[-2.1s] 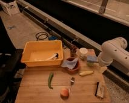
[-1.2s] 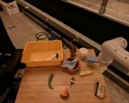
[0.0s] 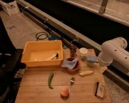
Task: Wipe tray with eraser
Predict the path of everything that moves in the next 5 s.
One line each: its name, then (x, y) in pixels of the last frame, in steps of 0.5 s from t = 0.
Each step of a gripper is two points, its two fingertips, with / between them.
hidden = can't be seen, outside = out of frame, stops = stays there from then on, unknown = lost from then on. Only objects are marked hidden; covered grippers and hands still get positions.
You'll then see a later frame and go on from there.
robot's right gripper: (100, 73)/(97, 61) (100, 72)/(94, 60) (105, 76)/(94, 67) (105, 77)/(93, 69) (109, 87)/(96, 78) (109, 90)/(96, 81) (108, 91)/(96, 82) (107, 93)/(95, 84) (106, 96)/(95, 86) (104, 96)/(96, 89) (100, 92)/(99, 91)

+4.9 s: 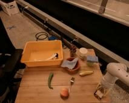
whiteboard eraser: (101, 92) (100, 83) (93, 71) (85, 64) (79, 61) (73, 58) (65, 54) (61, 53) (57, 51) (50, 50) (46, 49)
robot's right gripper: (101, 93)/(99, 92) (100, 85)/(100, 84) (94, 71)/(93, 70) (88, 65)/(87, 64) (87, 63)/(86, 63) (74, 59)/(74, 58) (62, 53)/(61, 52) (62, 53)/(62, 52) (59, 51)/(58, 50) (51, 49)/(50, 49) (46, 48)/(45, 48)

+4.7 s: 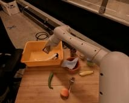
whiteboard eraser: (47, 49) (45, 49) (43, 48) (40, 49) (40, 50) (41, 51) (42, 54) (44, 55) (44, 55) (42, 55) (42, 56)
robot's right gripper: (48, 49)/(47, 48) (46, 48)/(45, 48) (45, 48)/(44, 48) (41, 50)/(40, 49) (41, 50)/(40, 49) (42, 50)/(41, 50) (43, 54)/(42, 53) (44, 55)/(43, 55) (45, 54)/(45, 54) (41, 54)/(41, 54) (42, 56)/(41, 56)

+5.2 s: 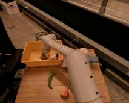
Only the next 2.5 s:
whiteboard eraser: (44, 56) (43, 55) (40, 56) (44, 57) (44, 55) (40, 55)
robot's right gripper: (44, 56)/(44, 56) (45, 54)/(44, 54) (40, 56)/(40, 56) (45, 57)/(44, 57) (45, 54)/(44, 54) (41, 55)/(40, 54)

